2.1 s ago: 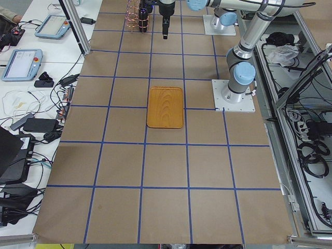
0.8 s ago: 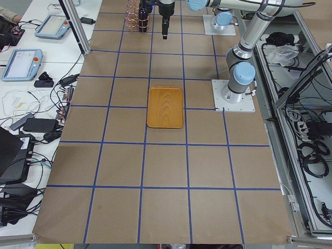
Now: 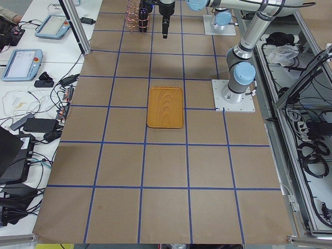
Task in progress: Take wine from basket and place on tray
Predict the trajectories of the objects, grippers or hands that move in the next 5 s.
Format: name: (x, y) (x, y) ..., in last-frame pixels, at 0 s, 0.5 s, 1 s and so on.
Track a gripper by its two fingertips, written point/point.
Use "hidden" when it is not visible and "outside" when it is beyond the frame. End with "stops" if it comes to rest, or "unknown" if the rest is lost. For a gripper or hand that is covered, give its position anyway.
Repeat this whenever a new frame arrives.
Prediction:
dark wine bottle: (144, 14) (144, 13) (144, 11) (144, 10) hidden hidden hidden (156, 48) (156, 49) (156, 51) (157, 52)
robot's left gripper: (165, 38)/(166, 27) (166, 38)/(167, 27) (166, 38)/(167, 27) (166, 38)/(167, 27) (164, 39)/(166, 28) (161, 45)/(164, 34) (161, 54)/(163, 42) (161, 57)/(163, 44) (162, 58)/(164, 46) (162, 58)/(164, 46) (164, 58)/(166, 46)
robot's right gripper: outside outside outside outside outside outside (163, 23)/(164, 20) (159, 34)/(161, 31) (160, 39)/(162, 36) (157, 37)/(161, 30) (150, 9)/(153, 3)

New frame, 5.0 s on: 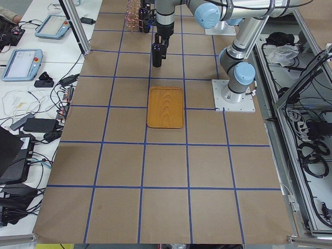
robot's left gripper: (164, 59)/(166, 46) (164, 46)/(165, 35) (164, 35)/(166, 25) (161, 36)/(164, 27) (160, 42)/(162, 32) (158, 43)/(161, 35) (157, 44)/(159, 36) (157, 44)/(159, 37) (158, 43)/(158, 39) (157, 42)/(158, 39) (154, 46)/(155, 43)
robot's right gripper: (150, 10)/(153, 4) outside outside stops

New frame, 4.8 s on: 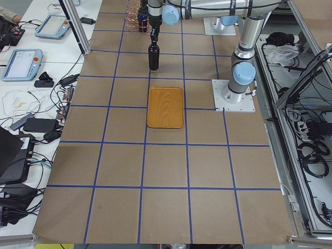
dark wine bottle: (154, 55) (155, 64) (157, 73) (158, 83) (160, 87) (162, 91) (164, 95) stops
robot's left gripper: (155, 45)/(156, 42) (153, 50)/(154, 47) (153, 60)/(155, 57) (159, 74)/(161, 70) (163, 85)/(165, 80) (165, 88)/(166, 83) (164, 88)/(166, 83) (166, 84)/(169, 72) (170, 66)/(171, 54) (167, 45)/(167, 34) (168, 35)/(169, 24)

